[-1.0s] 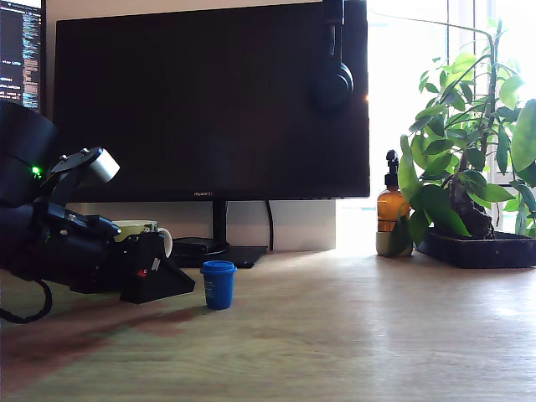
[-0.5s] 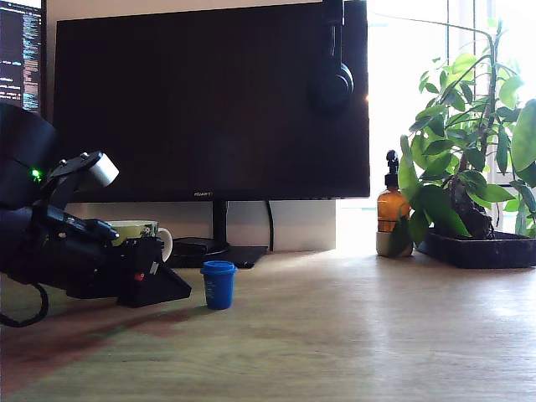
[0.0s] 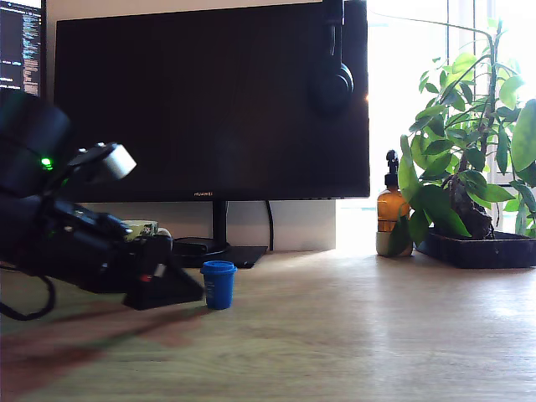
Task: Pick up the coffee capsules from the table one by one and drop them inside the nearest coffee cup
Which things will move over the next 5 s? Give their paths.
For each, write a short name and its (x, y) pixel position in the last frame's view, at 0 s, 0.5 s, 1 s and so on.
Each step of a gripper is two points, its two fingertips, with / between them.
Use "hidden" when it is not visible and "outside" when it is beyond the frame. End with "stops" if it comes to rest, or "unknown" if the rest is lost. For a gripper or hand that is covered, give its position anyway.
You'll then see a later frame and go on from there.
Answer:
blue coffee capsule: (219, 285) (219, 285) (220, 284) (222, 284) (223, 284) (225, 284) (214, 270) (180, 243) (132, 214) (95, 204) (83, 203)
gripper: (177, 290)/(206, 295) (196, 292)/(224, 301) (212, 283)/(241, 290) (223, 285)/(252, 292) (226, 289)/(248, 294) (230, 290)/(244, 293) (220, 285)/(234, 288) (181, 248)/(196, 250) (123, 213)/(139, 213) (80, 213)/(97, 212) (77, 218)/(94, 217)

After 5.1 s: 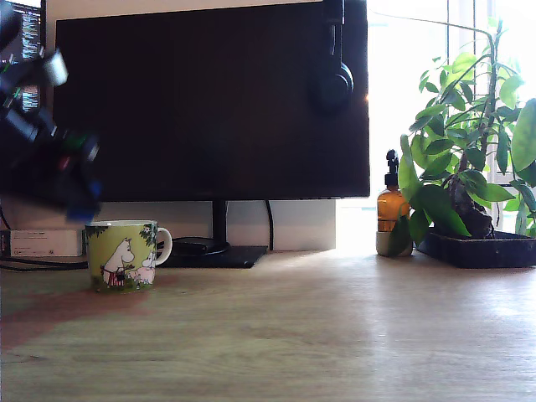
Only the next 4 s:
blue coffee capsule: (83, 202) (105, 185) (118, 209) (117, 211) hidden hidden hidden hidden hidden
gripper: (82, 205)/(99, 204) (103, 208)/(119, 207) (116, 218)/(132, 216) (114, 223)/(130, 222) (106, 217)/(139, 214) (98, 206)/(124, 204) (85, 162)/(85, 161) (24, 133)/(25, 133) outside

